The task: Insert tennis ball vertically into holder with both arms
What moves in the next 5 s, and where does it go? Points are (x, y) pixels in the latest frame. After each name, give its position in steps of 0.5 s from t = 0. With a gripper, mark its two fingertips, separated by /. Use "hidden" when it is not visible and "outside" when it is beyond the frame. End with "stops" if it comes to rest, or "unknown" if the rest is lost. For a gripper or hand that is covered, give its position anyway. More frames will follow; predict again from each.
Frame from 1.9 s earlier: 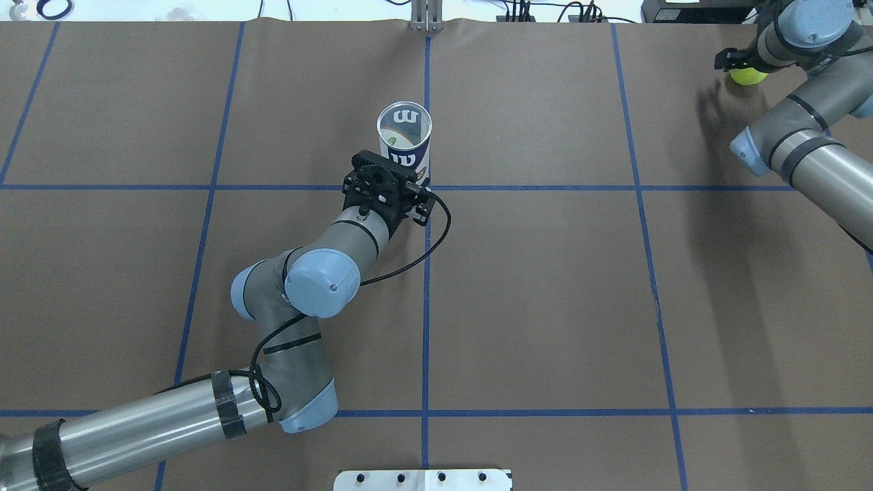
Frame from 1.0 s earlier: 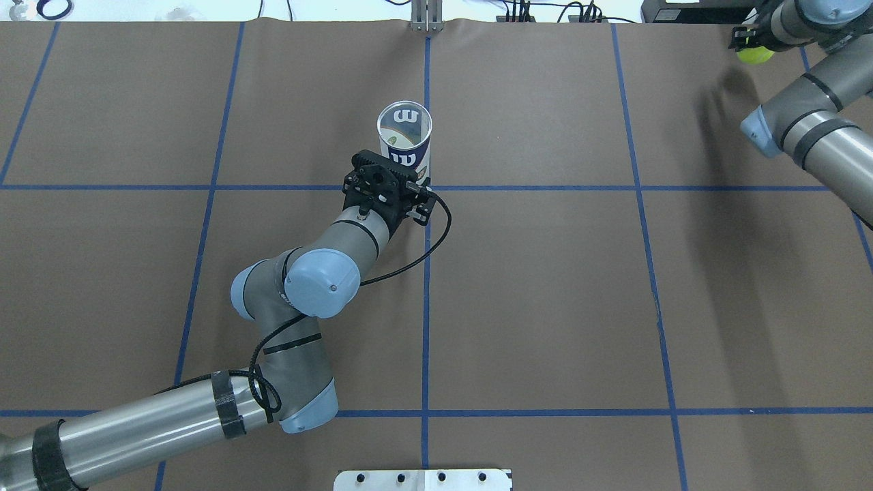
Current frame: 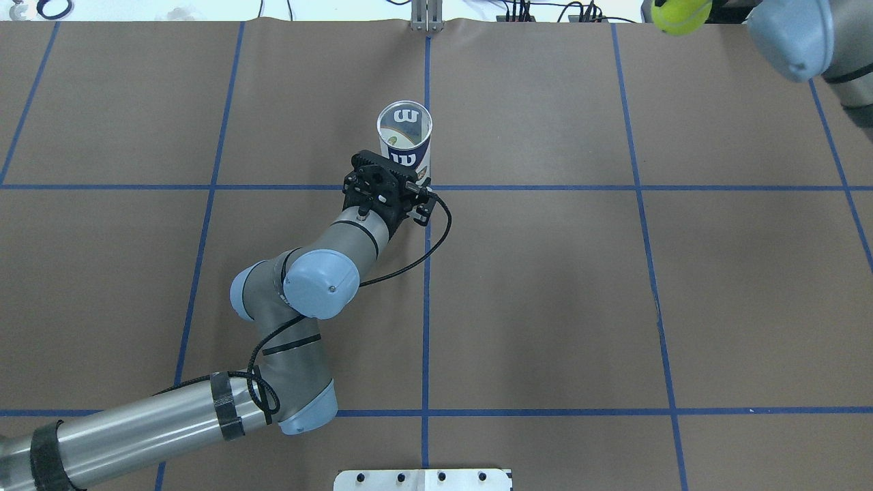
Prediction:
yellow tennis ball: (679, 8) (586, 49) (492, 88) (443, 72) (419, 88) (415, 113) (415, 126) (415, 137) (410, 151) (409, 172) (410, 192)
clear tennis ball can: (406, 150) (409, 156) (411, 162) (416, 178) (417, 183) stops
robot's left gripper: (390, 167)/(427, 182) (392, 171)/(428, 187) (394, 179)/(429, 194) (400, 194)/(435, 211) (401, 196)/(436, 212) (401, 195)/(436, 212) (398, 196)/(432, 212) stops
robot's right gripper: (653, 7)/(697, 16) (530, 89)/(576, 97) (470, 87)/(516, 92) (413, 58)/(459, 65) (392, 90)/(437, 95) (392, 111)/(437, 116) (395, 125)/(439, 129) (393, 135)/(437, 139) (387, 144)/(431, 147) (375, 143)/(438, 147) (372, 142)/(436, 146)

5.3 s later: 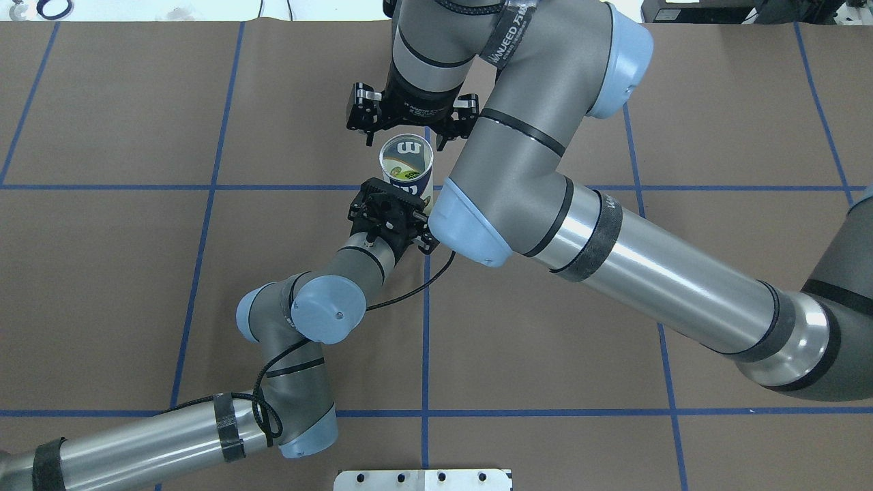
robot's left gripper: (390, 191)/(435, 212) (390, 191)/(435, 212) (378, 201)/(423, 224) (378, 231)/(422, 256) (343, 223)/(389, 251) (236, 134)/(286, 156) (111, 82)/(165, 105) (66, 80)/(122, 100) (28, 83)/(85, 102) outside outside
robot's right gripper: (372, 141)/(436, 146) (372, 140)/(436, 145) (375, 140)/(439, 145) (405, 92)/(472, 104) (530, 49)/(591, 61) (673, 74)/(728, 69) (746, 114)/(796, 104) (758, 125)/(808, 114) (773, 121)/(822, 109) (806, 122)/(857, 113) outside

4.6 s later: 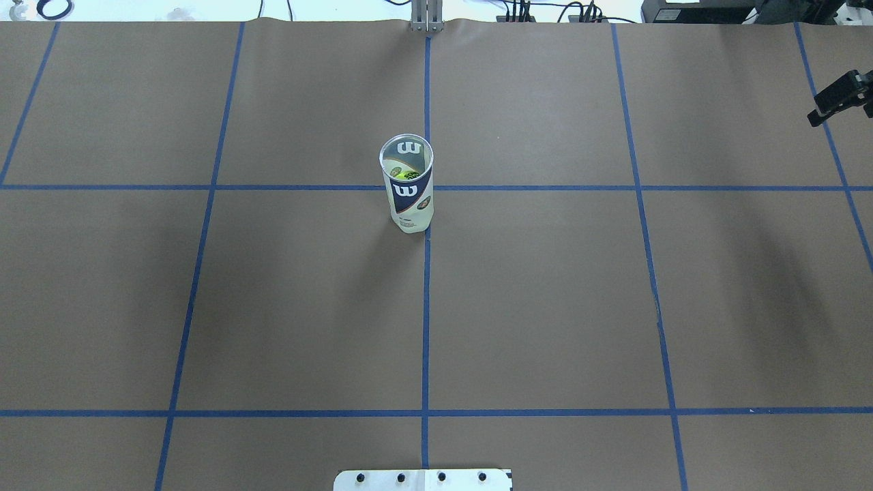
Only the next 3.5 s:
robot's right gripper: (814, 122)/(866, 114) outside outside outside outside stops

